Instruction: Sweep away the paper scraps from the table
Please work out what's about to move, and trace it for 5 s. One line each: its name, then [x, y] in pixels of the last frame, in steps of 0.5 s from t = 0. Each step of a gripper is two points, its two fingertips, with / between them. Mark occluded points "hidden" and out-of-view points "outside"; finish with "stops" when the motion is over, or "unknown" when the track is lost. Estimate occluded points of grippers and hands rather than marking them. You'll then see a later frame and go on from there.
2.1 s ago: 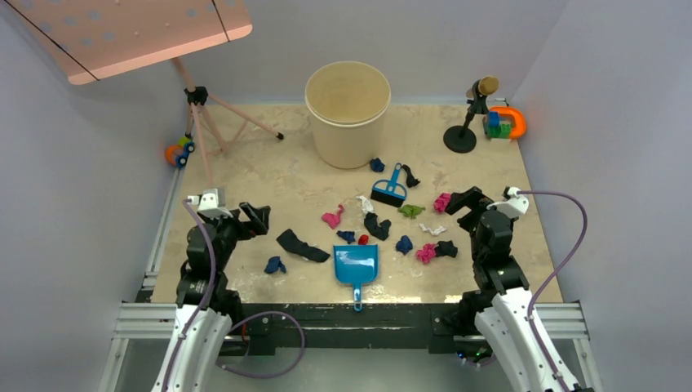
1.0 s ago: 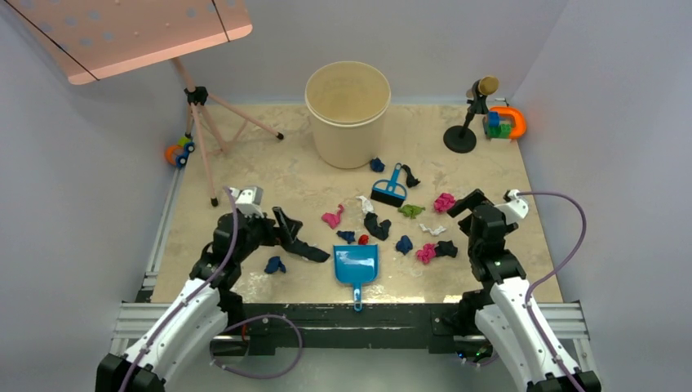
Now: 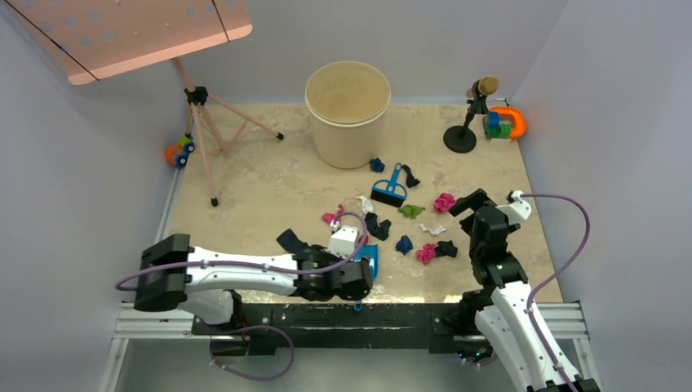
blue dustpan: [356, 270] [356, 265] [326, 234] [287, 202] [284, 199] [291, 202] stops
blue hand brush: [389, 189] [389, 189] [389, 189] [389, 189] [389, 189] [389, 189] [389, 189] [389, 189] [391, 189] [387, 192] [358, 209]
robot's left gripper: [326, 274]/[358, 282] [352, 289]/[360, 291] [335, 268]/[341, 268] [272, 222]/[278, 221] [277, 218]/[282, 217] [275, 214]/[298, 212] [273, 211]/[295, 208] [271, 209]/[294, 206] [273, 209]/[295, 205] [309, 206]/[329, 209] [328, 209]/[341, 213]
robot's right gripper: [459, 200]/[482, 220] [459, 200]/[482, 220] [459, 199]/[482, 220] [459, 199]/[482, 219] [456, 198]/[480, 217] [412, 179]/[436, 189] [384, 163]/[401, 169] [388, 177]/[402, 181] [400, 180]/[402, 181] [386, 178]/[388, 178] [356, 191]/[357, 192]

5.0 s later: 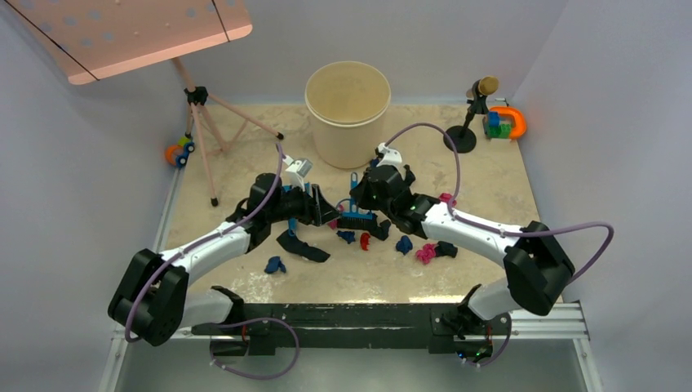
blue hand brush: [356, 210] [350, 211] [342, 210] [341, 211] [351, 216] [360, 221] stops
robot's left gripper: [329, 210]/[341, 213] [325, 208]/[340, 213] [324, 204]/[337, 208] [333, 208]/[333, 209] [349, 216]/[350, 216] [357, 215]/[357, 215] [356, 215]/[356, 215] [357, 220]/[357, 220] stops
robot's right gripper: [354, 192]/[356, 192] [360, 195]/[362, 195] [352, 197]/[353, 199] [344, 191]/[360, 212] [382, 191]/[406, 191] [376, 215]/[396, 205] [385, 207]/[407, 201] [375, 221]/[386, 212] stops

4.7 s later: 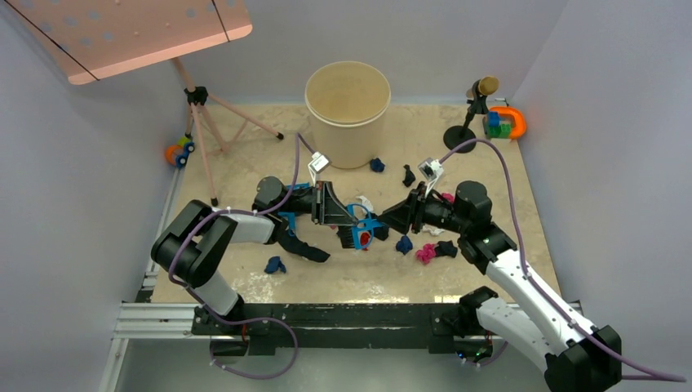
blue hand brush: [360, 226] [360, 226] [371, 217] [416, 199] hidden hidden [426, 167] hidden hidden hidden hidden
dark blue paper scrap: [376, 165] [376, 165] [376, 165] [376, 165] [376, 165] [376, 165] [376, 165] [376, 165] hidden hidden [355, 194]
thin black paper scrap: [409, 175] [409, 175] [409, 175] [409, 175] [409, 175] [409, 175] [409, 175] [409, 175] hidden hidden [386, 198]
pink paper ball: [444, 203] [444, 203] hidden [444, 203] [435, 201] [409, 197] [393, 195] [389, 200] [385, 205] stops
green paper scrap: hidden hidden hidden [416, 214] [414, 215] [407, 218] stops
robot's left gripper: [357, 222]/[357, 222] [357, 222]/[357, 222] [358, 217]/[355, 221] [342, 204]/[353, 209] [276, 214]/[306, 211] [268, 214]/[299, 211] [267, 211]/[298, 208] [267, 211]/[298, 208] [267, 211]/[298, 208] [265, 214]/[296, 210] [271, 220]/[297, 218]
robot's right gripper: [377, 218]/[383, 212] [378, 219]/[381, 217] [383, 216]/[384, 216] [428, 189]/[429, 190] [463, 182]/[464, 182] [425, 185]/[426, 184] [424, 162]/[426, 161] [390, 168]/[391, 167] [384, 165]/[385, 164] [388, 173]/[389, 172] [369, 178]/[370, 177]

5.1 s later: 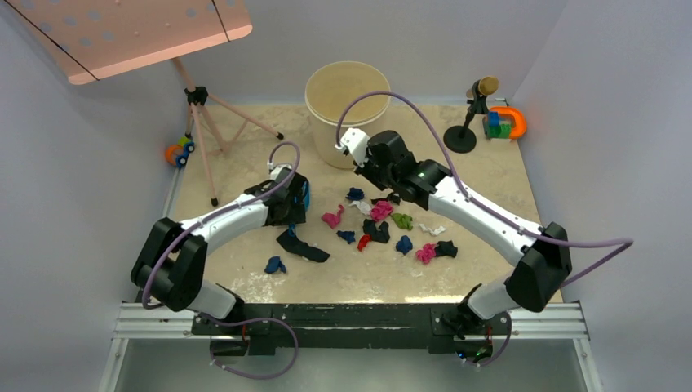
blue dustpan: [291, 203] [291, 203] [282, 196] [241, 203] [223, 208] [256, 216] [295, 241] [309, 233] stops
blue hand brush: hidden [382, 173] [375, 190] [303, 240] [282, 257] [328, 232] [366, 207] [382, 218] stops
twisted pink paper scrap: [333, 218] [333, 218] [333, 218] hidden hidden [346, 208] stops
small dark blue paper scrap: [346, 236] [346, 236] [346, 236] [346, 236] [346, 236] [362, 232] [370, 231] stops
long black paper scrap: [302, 247] [302, 247] [302, 247] [302, 247] [304, 247] [341, 237] [358, 233] stops
dark blue paper scrap: [275, 265] [275, 265] [275, 265] [275, 265] [286, 262] [330, 241] [348, 232] stops
robot's left gripper: [273, 220]/[297, 219] [287, 219]/[295, 218] [280, 214]/[286, 213] [239, 226]/[245, 224] [218, 236]/[225, 233] [250, 234]/[257, 233] [288, 259]/[294, 260] [290, 245]/[318, 248] [293, 249]/[314, 254] [300, 247]/[315, 250] [301, 248]/[310, 250]
robot's right gripper: [374, 170]/[375, 169] [388, 178]/[389, 177] [387, 187]/[388, 187] [308, 238]/[309, 237] [279, 251]/[280, 250] [350, 215]/[352, 214] [375, 201]/[376, 201] [390, 217]/[391, 217] stops

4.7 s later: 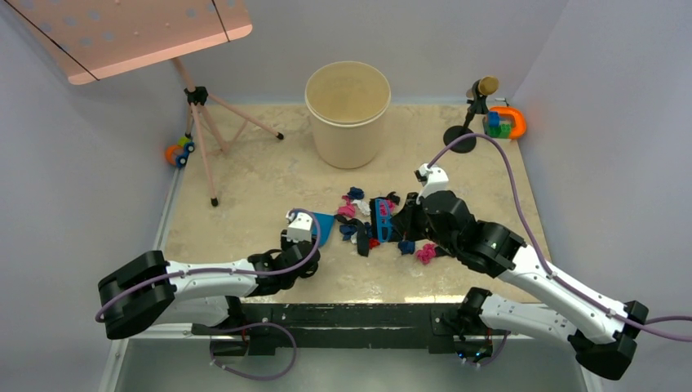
blue dustpan: [313, 233] [313, 233] [315, 235] [322, 252] [329, 269] [335, 273] [340, 276] [347, 277] [352, 275] stops
blue hand brush: [384, 219] [387, 220] [398, 217] [422, 217] [446, 218] [439, 218] [428, 216] [410, 227] hidden hidden [365, 247]
green paper scrap: hidden hidden hidden hidden [402, 220] [399, 220] [394, 220] [391, 220] hidden hidden [332, 240]
thin white paper scrap: hidden hidden hidden hidden [432, 230] [423, 228] [410, 226] [403, 225] hidden hidden hidden
small dark blue paper scrap: [370, 231] [370, 231] [370, 231] [370, 231] [370, 231] [367, 229] [364, 227] [362, 226] [339, 220] stops
red paper scrap: [373, 243] [373, 243] [373, 243] [373, 243] [373, 243] [371, 241] [368, 240] [363, 241] [348, 236] [338, 231] [328, 236]
dark blue paper scrap: [407, 246] [407, 246] [407, 246] [407, 246] [407, 246] [397, 247] [385, 247] [374, 251] hidden hidden hidden
pink paper ball: [426, 253] [426, 253] [426, 253] [426, 253] [426, 253] [415, 250] [400, 247] [387, 247] [370, 253] [360, 256] hidden
crumpled black paper scrap: [446, 249] [446, 249] [446, 249] [446, 249] [446, 249] [431, 245] [412, 240] [397, 240] [380, 247] [370, 249] hidden
long black paper scrap: [358, 233] [358, 233] [358, 233] [358, 233] [358, 233] [354, 233] [350, 233] [345, 233] [332, 231] [323, 228] [317, 229]
robot's left gripper: [300, 247]/[314, 249] [302, 249]/[309, 250] [301, 249]/[307, 250] [296, 262]/[302, 262] [310, 281]/[316, 284] [312, 282]/[318, 285] [314, 287]/[319, 291] [326, 287]/[331, 291] [331, 283]/[336, 287] stops
robot's right gripper: [394, 218]/[395, 218] [393, 219]/[394, 219] [403, 210]/[404, 210] [421, 199]/[422, 199] [445, 205]/[447, 205] [423, 224]/[424, 224] [401, 183]/[402, 183] [407, 224]/[408, 223] [368, 237]/[369, 236] [383, 221]/[384, 220] [361, 238]/[362, 237]

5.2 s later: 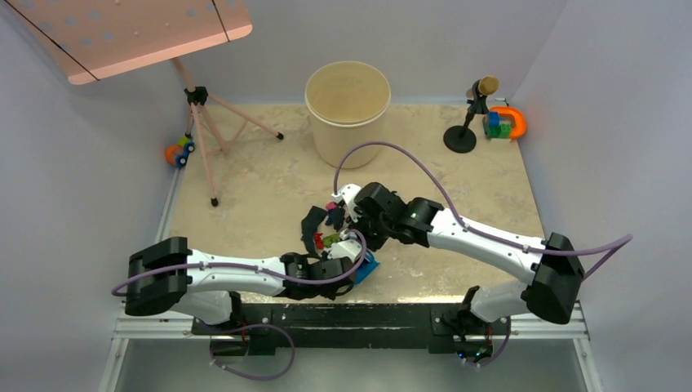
blue dustpan: [354, 271] [358, 262] [366, 236] [359, 150] [361, 114] [368, 86] [365, 74] [303, 133] [277, 166] [255, 196] [257, 197]
blue hand brush: [365, 247] [400, 220] [425, 209] [430, 209] [430, 209] [430, 209] [408, 211] [335, 235] [337, 224] [345, 209] [318, 184]
dark blue paper scrap: hidden [353, 192] [353, 192] [353, 192] [353, 192] [353, 192] [353, 192] [317, 194] stops
green paper scrap: [332, 240] [332, 240] hidden [332, 240] [332, 240] [332, 240] [332, 240] [334, 241] [345, 237] [356, 232] [356, 232]
curved black paper scrap: hidden [345, 228] hidden [345, 228] [345, 228] [345, 228] [345, 228] [346, 229] [357, 224] [369, 218] [369, 218]
small dark blue paper scrap: [336, 219] [336, 219] hidden [336, 226] [336, 226] [336, 226] [336, 226] hidden hidden [364, 214] [364, 214]
red paper scrap: [319, 240] [319, 240] hidden [319, 240] [319, 240] [319, 240] [319, 240] [319, 240] [337, 231] [355, 221] [355, 221]
pink paper ball: hidden [357, 253] [362, 232] [354, 149] [354, 109] [352, 115] hidden hidden hidden hidden hidden
crumpled black paper scrap: hidden [369, 245] [375, 224] [366, 142] [361, 99] hidden hidden hidden hidden hidden hidden
long black paper scrap: [311, 230] [311, 230] [311, 230] [311, 230] [311, 230] [311, 230] [311, 230] [311, 230] [324, 220] [336, 211] [336, 211]
robot's left gripper: [331, 279]/[336, 283] [331, 274]/[336, 278] [340, 247]/[346, 251] [336, 169]/[343, 172] [354, 115]/[359, 114] [363, 107]/[365, 102] [357, 101]/[357, 96] [293, 161]/[298, 160] [250, 210]/[257, 208] [249, 220]/[256, 219] [250, 220]/[256, 220]
robot's right gripper: [361, 242]/[362, 241] [401, 215]/[402, 215] [430, 208]/[432, 208] [435, 207]/[436, 207] [435, 207]/[437, 207] [435, 207]/[437, 207] [416, 210]/[418, 210] [341, 227]/[342, 227] [303, 231]/[305, 231] [346, 202]/[348, 201] [321, 174]/[323, 174]

